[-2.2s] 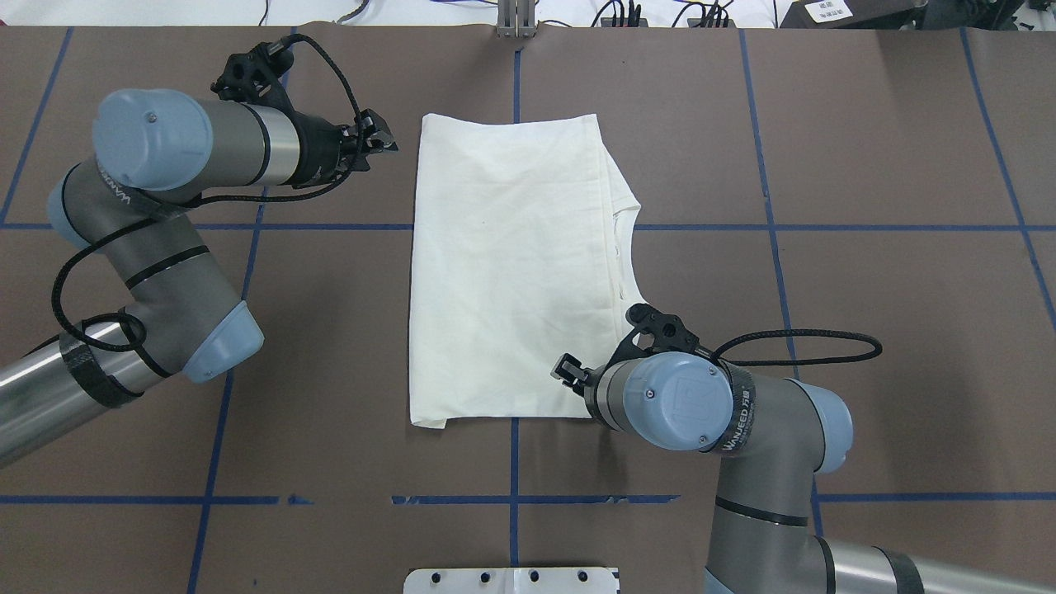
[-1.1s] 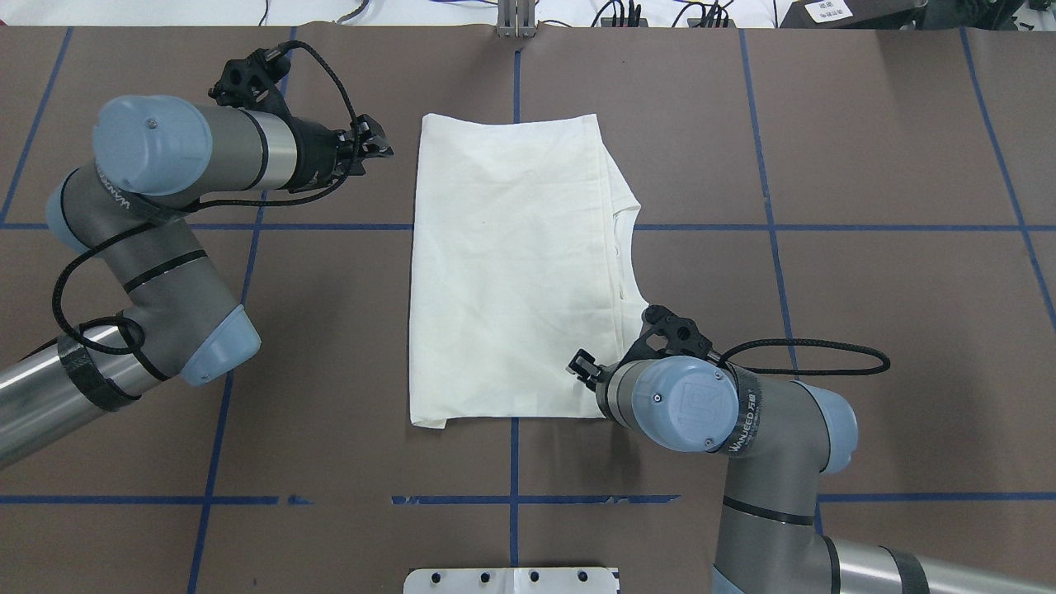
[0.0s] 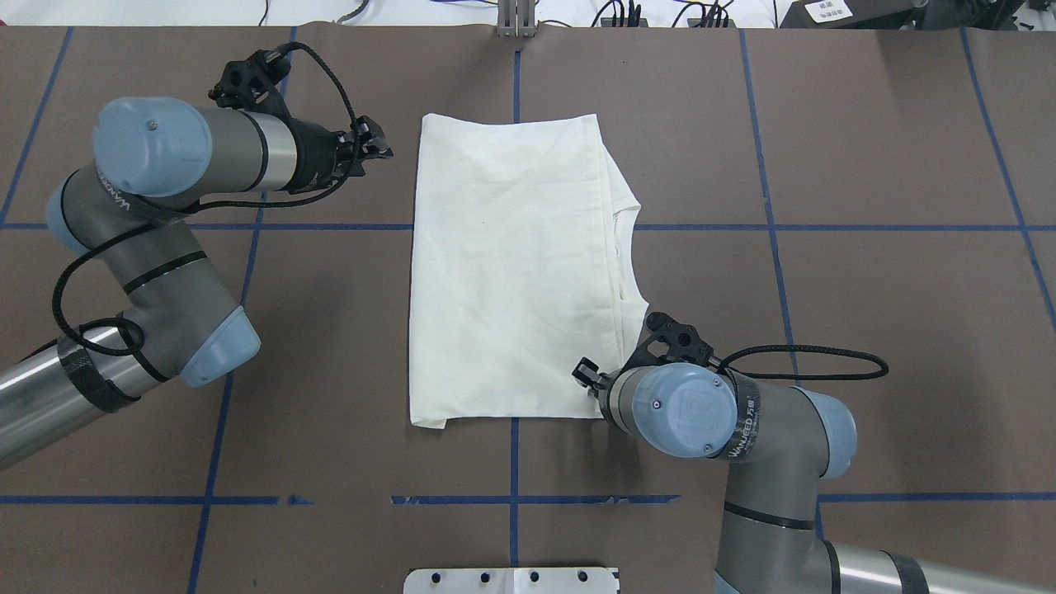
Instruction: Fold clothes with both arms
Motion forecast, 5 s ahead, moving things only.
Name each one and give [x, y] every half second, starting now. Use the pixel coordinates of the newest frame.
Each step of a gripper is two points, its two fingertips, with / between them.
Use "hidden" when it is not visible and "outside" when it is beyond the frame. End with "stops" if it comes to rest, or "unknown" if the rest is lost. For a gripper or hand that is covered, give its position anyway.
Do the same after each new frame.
white sleeveless shirt: [518, 271] [518, 271] [518, 271] [518, 271] [518, 271] [518, 271] [517, 275] [515, 282] [514, 290] [509, 333] [507, 294]
robot's left gripper: [363, 168]/[389, 151] [363, 169]/[389, 152] [360, 172]/[386, 155] [366, 188]/[391, 170] [391, 320]/[416, 296] [403, 400]/[428, 372] [402, 428]/[426, 403] [421, 419]/[422, 418] [414, 421]/[415, 420] [410, 479]/[411, 477] [412, 370]/[413, 369]
robot's right gripper: [594, 388]/[616, 404] [592, 388]/[613, 404] [600, 396]/[602, 397] [596, 393]/[598, 394] [598, 395]/[599, 395] [596, 394]/[597, 395] [596, 395]/[597, 395] [596, 395]/[597, 396] [596, 397]/[597, 398] [604, 438]/[605, 438] [593, 339]/[594, 341]

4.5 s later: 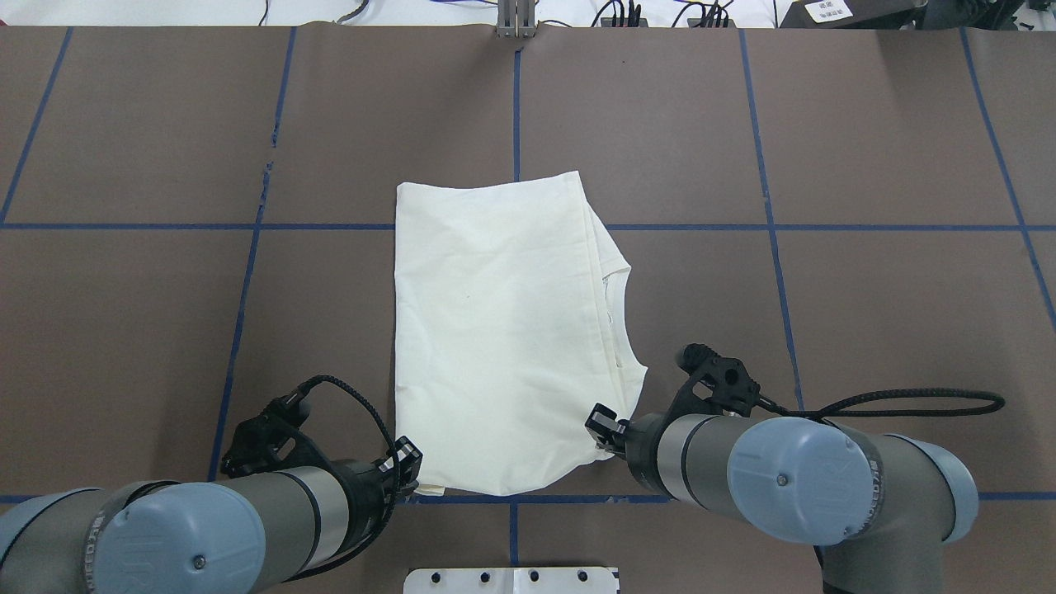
white sleeveless shirt: [508, 337] [507, 291] [505, 276] [503, 263] [502, 252] stops
robot's left gripper: [410, 478]/[411, 477] [411, 360]/[412, 359] [400, 258]/[401, 257] [409, 197]/[410, 196] [409, 164]/[410, 164] [378, 165]/[389, 156] [374, 195]/[374, 195] [388, 233]/[388, 233] [400, 254]/[400, 254] [404, 271]/[404, 271] [388, 297]/[388, 297]
robot's right gripper: [603, 437]/[605, 438] [593, 329]/[594, 330] [577, 231]/[578, 232] [572, 212]/[573, 213] [570, 206]/[571, 207] stops

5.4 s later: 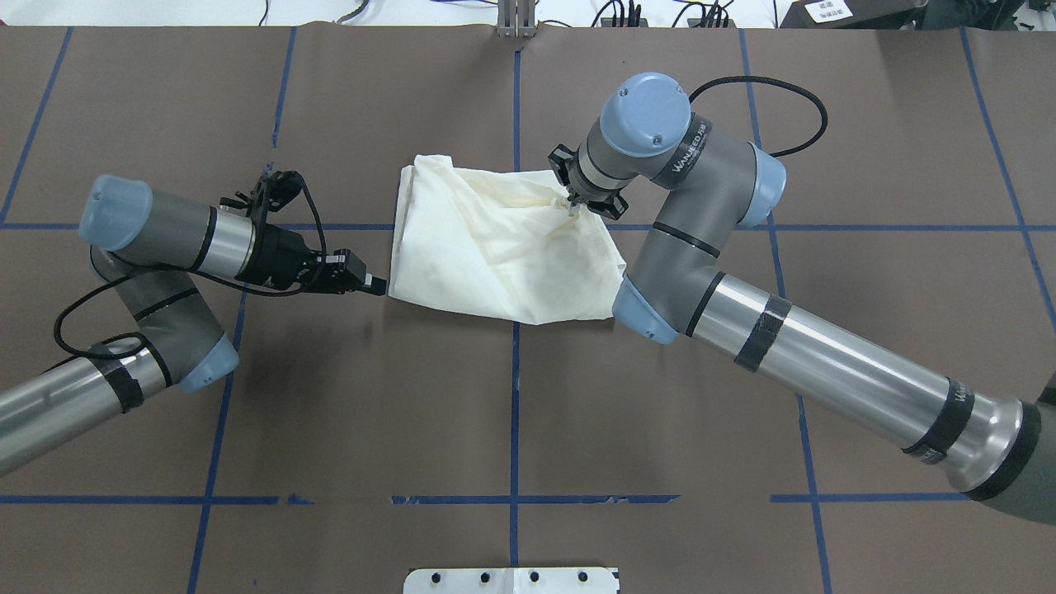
robot's left gripper: [386, 287]/[386, 287] [386, 225]/[386, 225] [433, 251]/[433, 251] [425, 271]/[426, 271] [410, 279]/[410, 279] [391, 288]/[392, 288] [363, 289]/[363, 289] [352, 284]/[352, 284] [352, 282]/[352, 282] [352, 280]/[352, 280] [339, 263]/[339, 263]
robot's right gripper: [573, 199]/[574, 200] [572, 197]/[573, 198] [570, 197]/[571, 198] [571, 197]/[572, 198] [572, 198]/[573, 199] [566, 182]/[589, 199] [554, 170]/[603, 204] [538, 217]/[572, 239] [564, 226]/[564, 226] [595, 184]/[595, 184] [640, 138]/[640, 138]

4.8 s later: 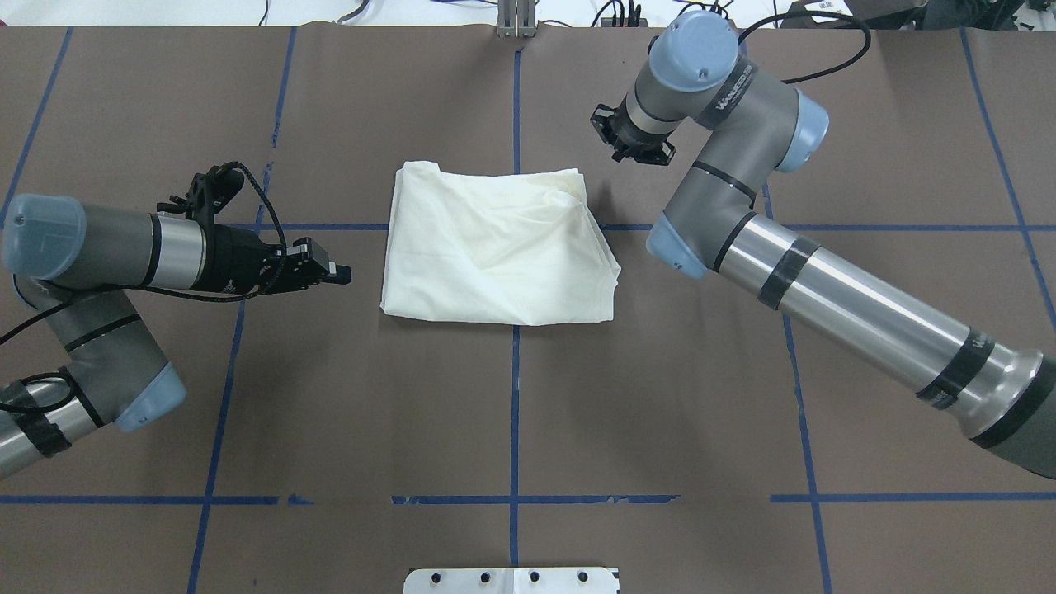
robot's left gripper: [350, 275]/[350, 275] [291, 232]/[291, 232] [110, 198]/[111, 198] outside outside outside outside outside outside outside outside
robot's right gripper: [618, 155]/[618, 155] [699, 129]/[699, 129] [889, 138]/[889, 138] [1044, 191]/[1046, 191] outside outside outside stops

